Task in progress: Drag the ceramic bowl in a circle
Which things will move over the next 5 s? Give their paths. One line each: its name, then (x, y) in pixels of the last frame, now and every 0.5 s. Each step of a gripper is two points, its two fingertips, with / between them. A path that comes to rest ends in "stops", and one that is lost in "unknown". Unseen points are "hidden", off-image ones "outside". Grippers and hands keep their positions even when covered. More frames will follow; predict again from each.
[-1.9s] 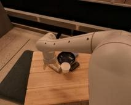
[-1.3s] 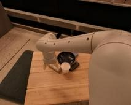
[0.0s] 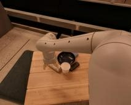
robot's right gripper: (46, 69)/(58, 68) (46, 66)/(58, 65) (49, 55)/(61, 55) (51, 54)/(63, 54) (66, 53)/(77, 55) (70, 53)/(80, 56) (71, 53)/(81, 55) (70, 57)/(80, 58) (69, 59)/(79, 59) stops

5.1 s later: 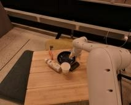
black ceramic bowl: (66, 58) (66, 58) (67, 58) (68, 58) (66, 57) (62, 56) (65, 58) (68, 57) (65, 57) (62, 57) (62, 57)
robot's right gripper: (70, 58)/(79, 59) (73, 59)/(75, 59) (73, 57)/(74, 57) (75, 60)/(76, 60) (75, 58)/(75, 58) (69, 58)/(70, 58) (73, 61)/(74, 61) (76, 58)/(77, 58) (72, 56)/(73, 56) (69, 57)/(70, 57) (69, 57)/(75, 57)

